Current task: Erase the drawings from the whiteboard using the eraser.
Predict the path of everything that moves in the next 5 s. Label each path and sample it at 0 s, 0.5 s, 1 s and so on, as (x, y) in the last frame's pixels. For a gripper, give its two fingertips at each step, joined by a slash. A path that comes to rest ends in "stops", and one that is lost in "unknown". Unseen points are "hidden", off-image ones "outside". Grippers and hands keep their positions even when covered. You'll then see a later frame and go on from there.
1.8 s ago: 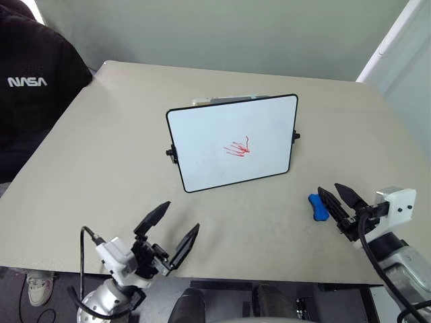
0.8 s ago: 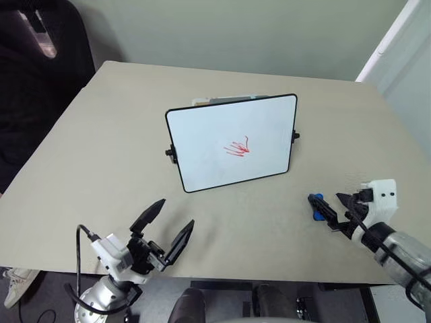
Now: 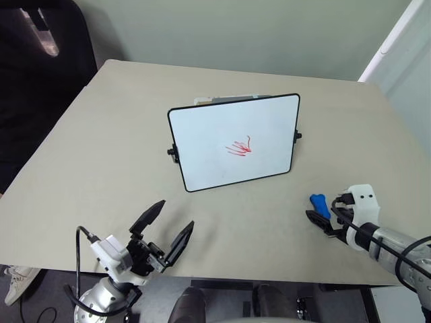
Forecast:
blue bone-shaped eraser: (320, 207) (320, 207) (319, 207) (315, 199) (264, 159) (250, 153) (247, 158) (246, 153) (248, 140) (245, 162) (246, 152)
right gripper: (306, 211)/(331, 209) (308, 215)/(327, 211) (311, 216)/(323, 214) (309, 209)/(319, 207) (260, 172)/(270, 168) (246, 166)/(256, 161) (244, 170)/(253, 165) (243, 165)/(252, 160) (244, 153)/(253, 148) (241, 173)/(250, 169) (242, 164)/(251, 160)

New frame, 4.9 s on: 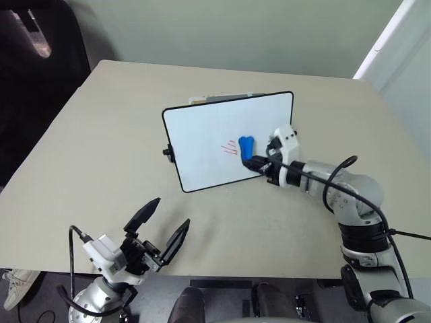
blue bone-shaped eraser: (246, 149) (246, 163) (248, 166) (251, 156) (250, 156) (245, 170) (241, 166) (240, 159) (230, 166) (232, 159) (232, 155)
left gripper: (160, 197)/(189, 218) (160, 197)/(190, 218) (159, 195)/(189, 216) (157, 194)/(187, 215) (156, 194)/(185, 214) (154, 194)/(184, 214) (154, 194)/(184, 215) (155, 194)/(184, 214) (154, 193)/(184, 213) stops
right gripper: (242, 161)/(251, 157) (242, 175)/(251, 171) (244, 177)/(252, 173) (246, 168)/(254, 164) (246, 168)/(254, 165) (241, 181)/(250, 177) (237, 178)/(245, 174) (236, 170)/(244, 166) (227, 178)/(235, 172) (229, 171)/(237, 166) (229, 167)/(238, 162)

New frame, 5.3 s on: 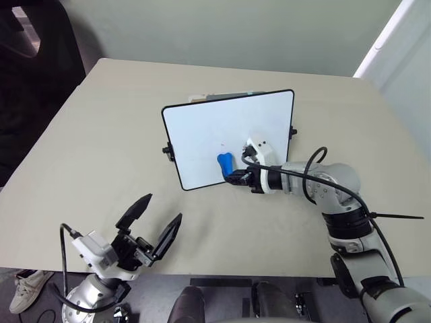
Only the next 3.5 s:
blue bone-shaped eraser: (226, 166) (230, 147) (251, 125) (262, 147) (241, 149) (254, 161) (291, 172) (320, 197)
left gripper: (152, 194)/(182, 213) (153, 193)/(182, 213) (153, 193)/(183, 212) (155, 194)/(184, 214) (161, 197)/(189, 217) (163, 197)/(192, 218) stops
right gripper: (224, 178)/(232, 172) (228, 160)/(236, 154) (245, 137)/(254, 134) (256, 158)/(265, 155) (237, 161)/(246, 156) (250, 172)/(259, 168) (286, 184)/(296, 180) (315, 209)/(325, 205)

